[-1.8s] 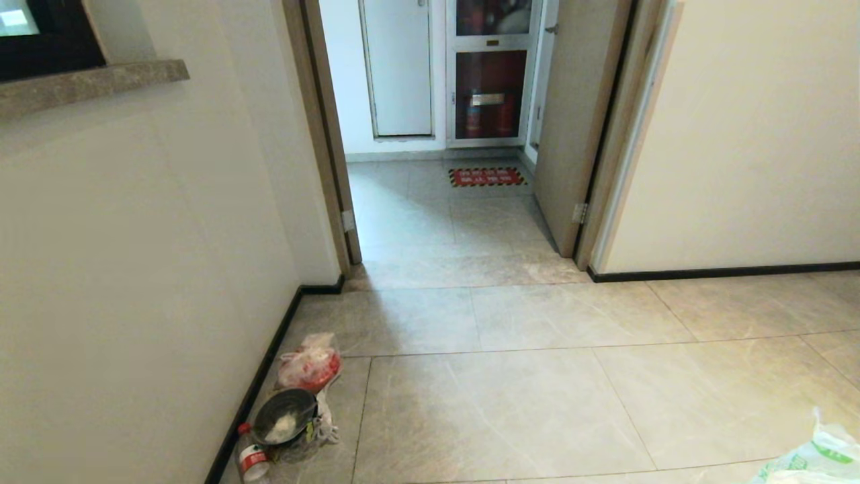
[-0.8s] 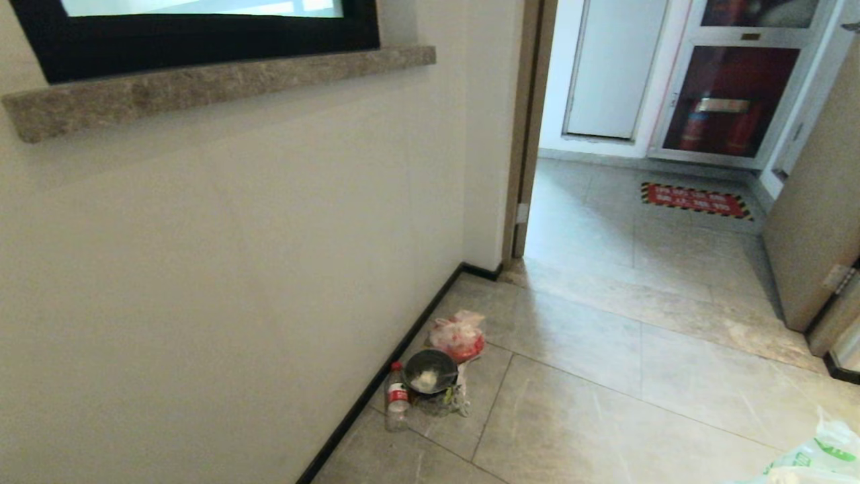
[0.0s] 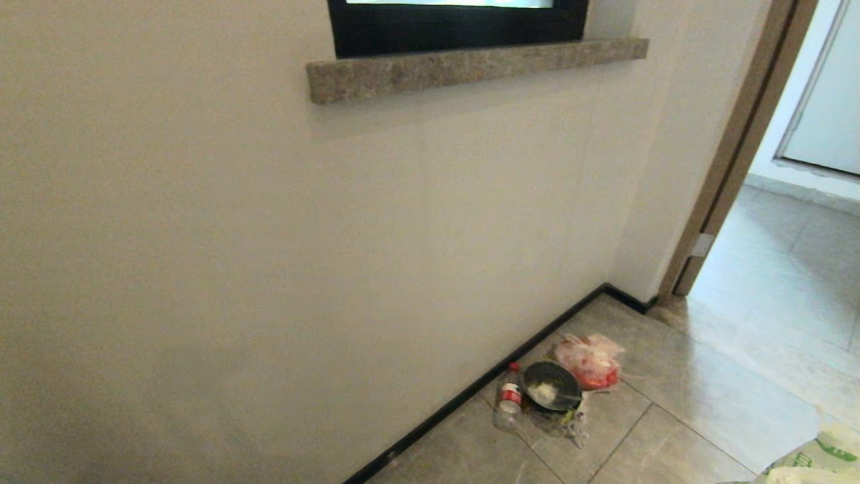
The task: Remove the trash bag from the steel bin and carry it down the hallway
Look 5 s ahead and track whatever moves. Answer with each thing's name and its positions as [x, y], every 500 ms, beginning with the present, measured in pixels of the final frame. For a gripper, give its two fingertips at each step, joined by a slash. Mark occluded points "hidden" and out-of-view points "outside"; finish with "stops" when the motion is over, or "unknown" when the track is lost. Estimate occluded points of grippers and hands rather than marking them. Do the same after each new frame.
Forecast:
white plastic trash bag with green print: [817, 461] [819, 461] [820, 461] [801, 461] [812, 461] [812, 461] [804, 461] [793, 460] [785, 456] [778, 450] [771, 444]
robot's right gripper: outside outside outside outside outside outside outside outside outside outside [840, 447]/[842, 446]

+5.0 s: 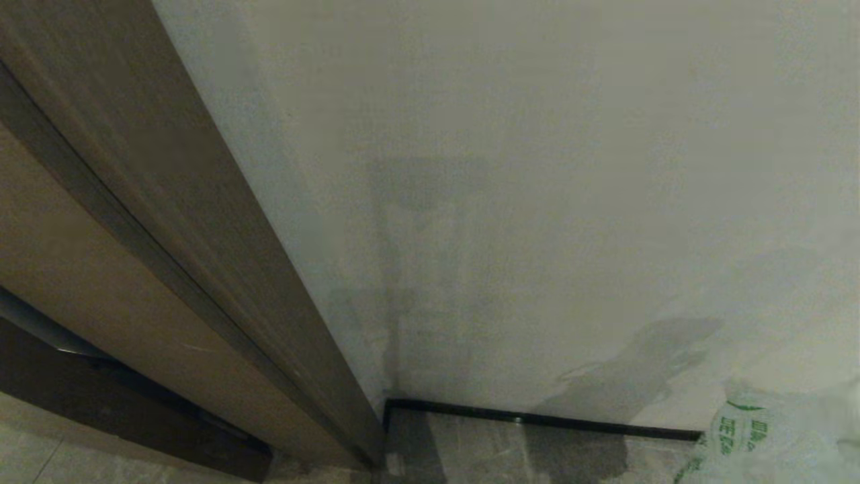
white plastic trash bag with green print: [771, 444] [728, 432] [697, 439] [629, 460] [629, 460] [629, 460] [629, 460] [629, 460] [628, 462] [629, 466] [630, 471]
robot's right gripper: [840, 447]/[842, 446] [779, 420]/[781, 420] [735, 426]/[773, 416] [754, 400]/[801, 392] outside outside outside outside stops

